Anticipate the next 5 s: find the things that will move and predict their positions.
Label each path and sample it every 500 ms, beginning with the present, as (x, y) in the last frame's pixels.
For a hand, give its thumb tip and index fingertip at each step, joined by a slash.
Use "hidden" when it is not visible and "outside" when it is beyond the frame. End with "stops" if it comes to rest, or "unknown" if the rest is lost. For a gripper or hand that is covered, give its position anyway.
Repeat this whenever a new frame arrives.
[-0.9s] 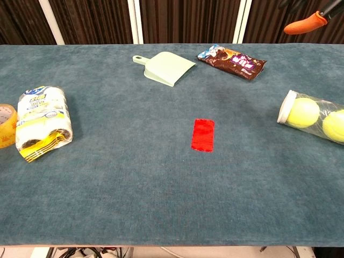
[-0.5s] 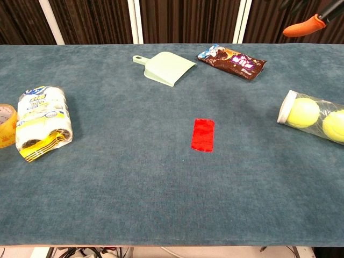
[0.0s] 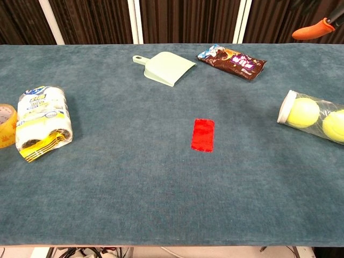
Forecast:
robot hand with orange fingertips: (293, 35)/(273, 0) (283, 45)/(262, 6) (251, 89)/(236, 72) (231, 110)/(223, 103) (222, 116)/(217, 111) (217, 123)/(214, 115) (212, 125)/(209, 117) (211, 127)/(208, 119) (209, 128)/(207, 119) (209, 127)/(207, 120) (209, 127)/(208, 121)

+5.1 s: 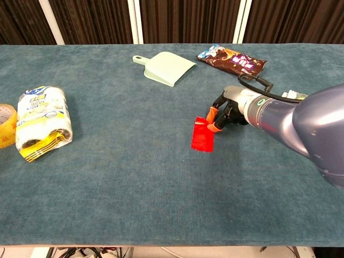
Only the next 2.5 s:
red tape strip: (203, 134) (203, 133) (203, 132) (207, 123) (222, 80) (233, 24)
robot hand with orange fingertips: (209, 126)/(209, 121) (206, 120)/(208, 118) (205, 117)/(206, 114) (215, 106)/(216, 103) (234, 63)/(235, 59) (252, 0)/(253, 0)

